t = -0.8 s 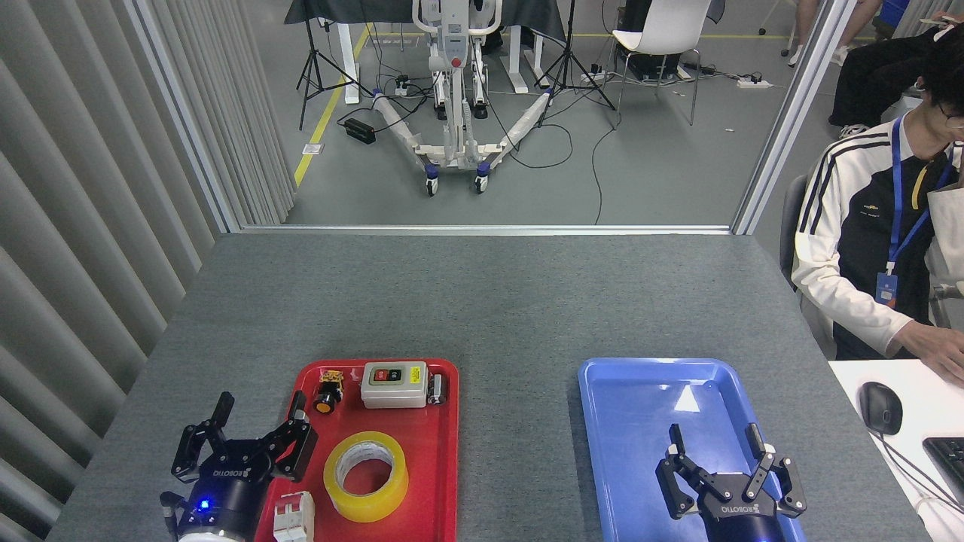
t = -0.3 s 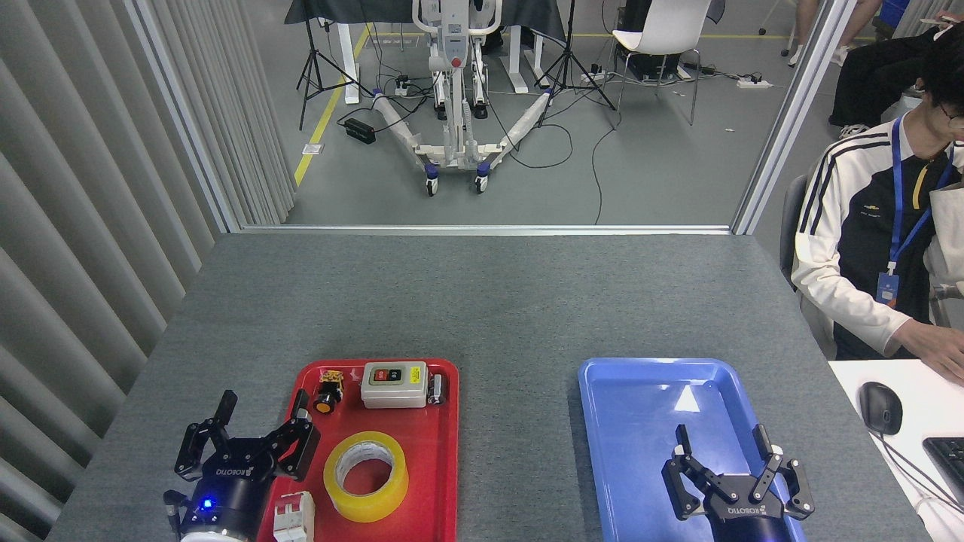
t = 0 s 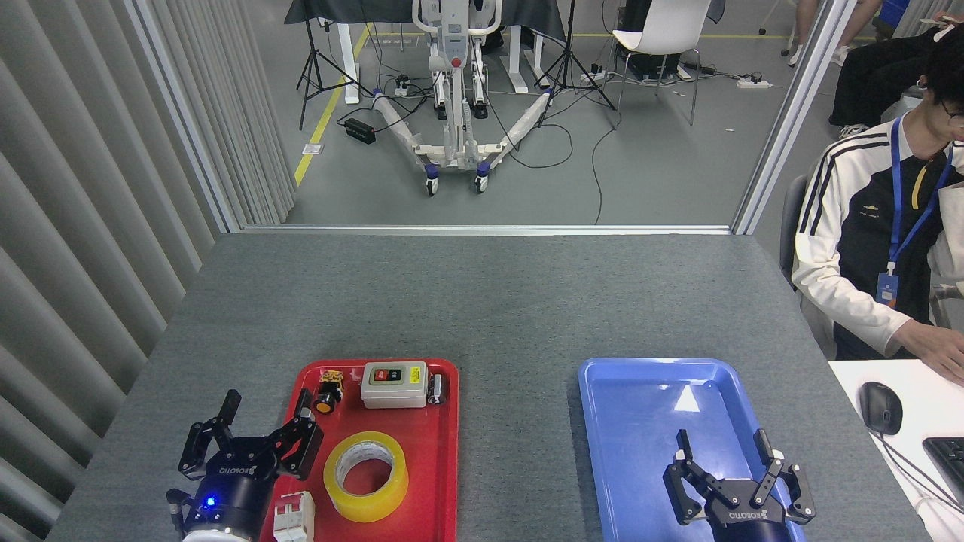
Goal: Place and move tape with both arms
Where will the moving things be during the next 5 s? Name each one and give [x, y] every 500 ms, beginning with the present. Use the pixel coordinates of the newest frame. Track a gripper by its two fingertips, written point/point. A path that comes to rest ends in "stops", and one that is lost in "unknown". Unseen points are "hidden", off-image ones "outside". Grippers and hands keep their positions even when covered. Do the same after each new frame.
yellow tape roll: [366, 476] [366, 476] [366, 476] [366, 476] [366, 476] [374, 475] [413, 456] [483, 417] [541, 415] [571, 445] [580, 456]
robot's left gripper: [237, 389]/[303, 387] [249, 365]/[311, 366] [300, 399]/[354, 421] [333, 427]/[385, 446] [336, 446]/[369, 457] [347, 453]/[362, 458] [366, 456]/[366, 456] [494, 391]/[494, 391] [518, 390]/[518, 390] [549, 414]/[549, 414] [563, 430]/[563, 430]
robot's right gripper: [756, 429]/[684, 430] [756, 428]/[685, 430] [754, 435]/[682, 436] [755, 442]/[684, 442] [757, 443]/[685, 443] [754, 442]/[683, 442] [754, 441]/[684, 441] [736, 428]/[666, 439] [660, 447]/[610, 496] [603, 464]/[566, 513] [578, 481]/[562, 504]

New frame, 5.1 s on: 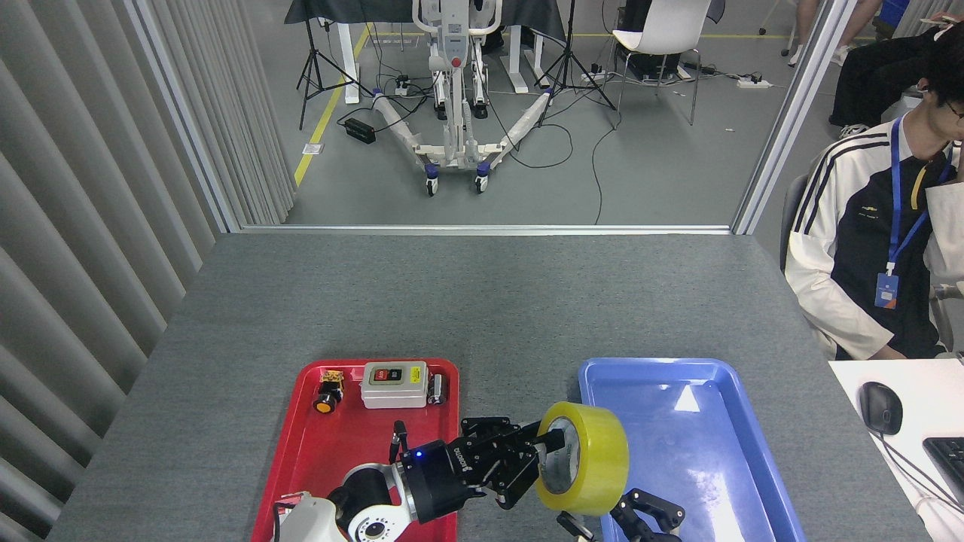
yellow tape roll: [581, 458] [586, 463] [617, 450] [676, 430] [699, 453] [702, 466] [690, 460] stops
robot's left gripper: [562, 434]/[562, 434] [518, 396]/[545, 430] [382, 354]/[430, 378] [275, 386]/[346, 394] [257, 392]/[327, 396] stops
robot's right gripper: [577, 482]/[562, 504] [568, 490]/[562, 499] [575, 487]/[575, 487] [657, 446]/[657, 446] [682, 471]/[668, 476] [715, 468]/[653, 478] [737, 409]/[673, 414] [754, 408]/[686, 409] [768, 406]/[698, 405] [764, 413]/[694, 411] [762, 415]/[692, 413]

